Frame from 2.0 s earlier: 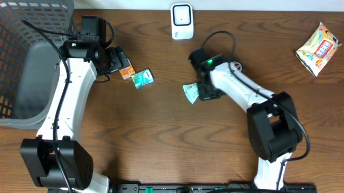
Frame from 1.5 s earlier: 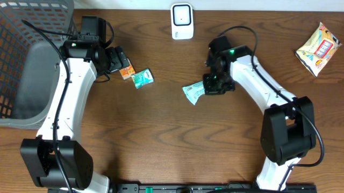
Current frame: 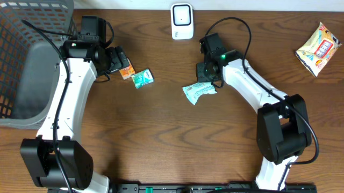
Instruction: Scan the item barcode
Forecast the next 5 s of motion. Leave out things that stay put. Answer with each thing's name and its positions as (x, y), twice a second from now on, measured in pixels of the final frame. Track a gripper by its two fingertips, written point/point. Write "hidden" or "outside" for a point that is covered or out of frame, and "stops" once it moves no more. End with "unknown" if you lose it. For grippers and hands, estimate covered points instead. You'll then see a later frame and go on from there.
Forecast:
light teal wrapped packet: (199, 92) (199, 92) (199, 91) (198, 89) (197, 86) stops
robot's right gripper: (204, 75)/(205, 75) (208, 81)/(213, 81) (207, 92)/(207, 92) (205, 77)/(208, 78) (203, 75)/(212, 77) (198, 74)/(220, 78) (195, 75)/(217, 79) (194, 74)/(216, 77) (202, 71)/(224, 75) (201, 73)/(222, 79) (196, 81)/(207, 84)

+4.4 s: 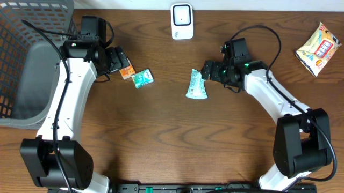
light teal wrapped packet: (197, 85) (196, 84) (196, 83) (195, 74) (194, 64) (193, 56) hidden hidden hidden (199, 107) (199, 107)
robot's right gripper: (202, 72)/(223, 78) (196, 80)/(210, 85) (195, 83)/(195, 83) (193, 58)/(193, 58) (191, 54)/(191, 54) (194, 57)/(194, 56) (207, 77)/(207, 77) (216, 93)/(218, 93) (198, 95)/(202, 94) (197, 95)/(197, 95) (193, 93)/(206, 90)

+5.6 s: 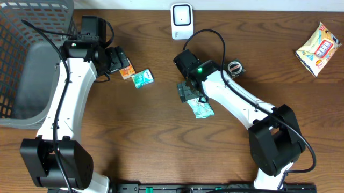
light teal wrapped packet: (199, 107) (199, 107) (199, 107) (199, 107) (197, 100) (192, 82) (180, 27) (184, 3) (198, 11) (240, 32) (282, 52)
robot's right gripper: (185, 94)/(208, 88) (182, 93)/(204, 88) (178, 96)/(197, 90) (191, 96)/(209, 90) (197, 108)/(201, 106) (189, 76)/(191, 76) (180, 27)/(182, 26) (180, 6)/(182, 5) (198, 15)/(200, 15) (284, 29)/(290, 29) (276, 42)/(302, 48)

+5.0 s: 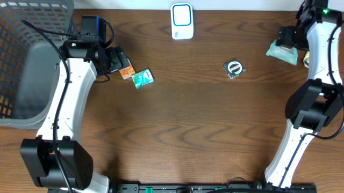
robot's right gripper: (276, 42)/(302, 48) (223, 51)/(244, 57) (189, 71)/(211, 68) (177, 75)/(199, 69) (178, 74)/(200, 69) (182, 71)/(204, 65) (183, 70)/(205, 63) (188, 67)/(210, 60) (215, 58)/(239, 52) (226, 60)/(247, 55) (221, 75)/(240, 66)

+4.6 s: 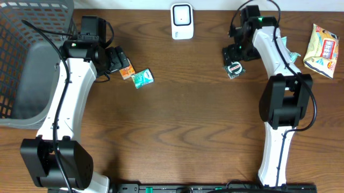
small dark box with round label: (234, 69) (233, 70) (231, 71) (210, 36) (190, 7) (180, 4) (178, 2) (205, 6) (220, 11) (219, 16) (253, 29)
robot's right gripper: (225, 64)/(246, 59) (223, 75)/(240, 66) (223, 73)/(234, 69) (199, 45)/(211, 41) outside outside outside (202, 3)/(214, 3) (217, 1)/(221, 10) (214, 5)/(216, 15) (255, 22)/(260, 33)

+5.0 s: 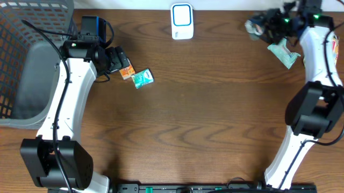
small dark box with round label: (253, 29) (292, 47) (255, 28) hidden (180, 2) hidden (291, 45) (296, 47) (299, 49) stops
robot's right gripper: (255, 22)/(260, 33) (290, 39)/(301, 46) (248, 20)/(259, 25) outside (176, 3)/(189, 1) (197, 5)/(209, 4) (277, 27)/(290, 30) (288, 37)/(312, 45) (247, 30)/(269, 37) (183, 47)/(201, 47) (146, 66)/(167, 59)

